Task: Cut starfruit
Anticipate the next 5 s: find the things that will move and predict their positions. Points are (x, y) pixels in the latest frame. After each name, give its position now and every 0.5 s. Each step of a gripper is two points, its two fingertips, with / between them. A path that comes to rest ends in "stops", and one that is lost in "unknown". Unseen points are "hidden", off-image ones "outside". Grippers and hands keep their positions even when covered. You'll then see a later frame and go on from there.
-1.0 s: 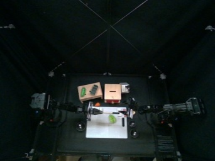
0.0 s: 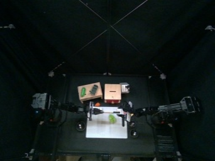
toy knife: (110, 113) (110, 114) (110, 115) (111, 116) stops
robot's left gripper: (103, 112)/(103, 113) (104, 112)/(104, 113) (104, 116)/(104, 117) (107, 119)/(107, 120) (107, 120)/(107, 121) (107, 121)/(107, 121) (107, 119)/(107, 120) (107, 118)/(107, 119) stops
robot's right gripper: (117, 116)/(118, 109) (117, 115)/(118, 111) (118, 115)/(119, 111) (119, 115)/(119, 111) (119, 116)/(119, 112) (119, 116)/(119, 112) (119, 116)/(119, 112) (119, 116)/(119, 112) (119, 117)/(119, 114) stops

